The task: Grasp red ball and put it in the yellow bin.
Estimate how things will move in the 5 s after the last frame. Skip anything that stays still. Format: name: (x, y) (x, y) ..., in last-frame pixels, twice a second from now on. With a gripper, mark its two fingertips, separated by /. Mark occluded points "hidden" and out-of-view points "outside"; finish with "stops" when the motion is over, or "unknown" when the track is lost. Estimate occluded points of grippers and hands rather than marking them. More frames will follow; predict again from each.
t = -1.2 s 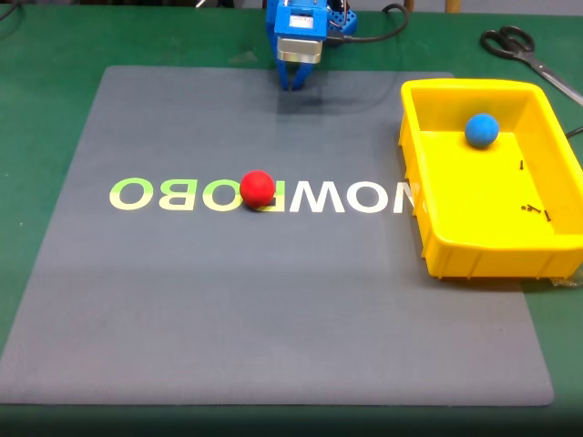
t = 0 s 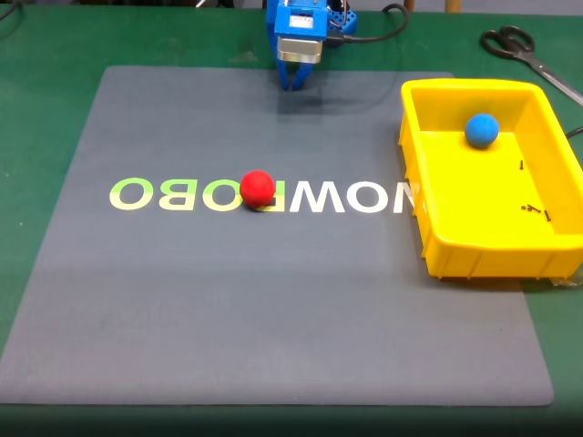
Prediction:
red ball: (257, 188) (257, 188) (257, 188) (257, 188) (257, 188) (257, 188) (257, 188) (253, 187) (248, 185) (264, 162) (386, 70)
blue gripper: (285, 88)/(294, 89) (285, 88)/(294, 89) (276, 87)/(306, 90) (259, 84)/(322, 91) (247, 93)/(314, 101) (227, 143)/(293, 152) (225, 172)/(291, 181) (227, 183)/(281, 191) (229, 189)/(270, 197) (249, 173)/(282, 180) (367, 89)/(408, 86)

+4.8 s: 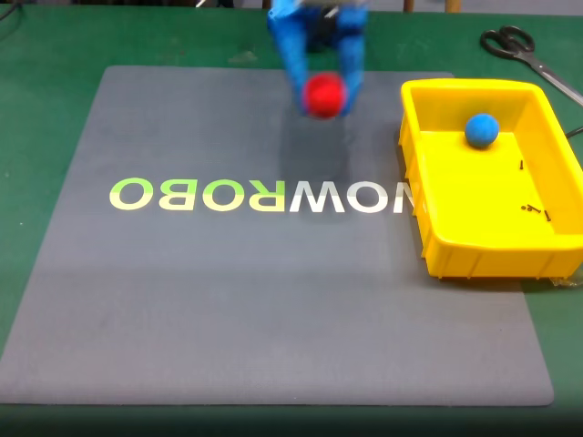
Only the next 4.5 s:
red ball: (324, 96) (478, 31) (514, 43) (515, 85) (516, 128) (516, 170) stops
blue gripper: (304, 114)/(345, 114) (462, 53)/(501, 45) (501, 66)/(533, 56) (447, 60)/(472, 52) (392, 54)/(412, 49) (338, 47)/(352, 46) (318, 86)/(328, 84) (308, 93)/(318, 93) stops

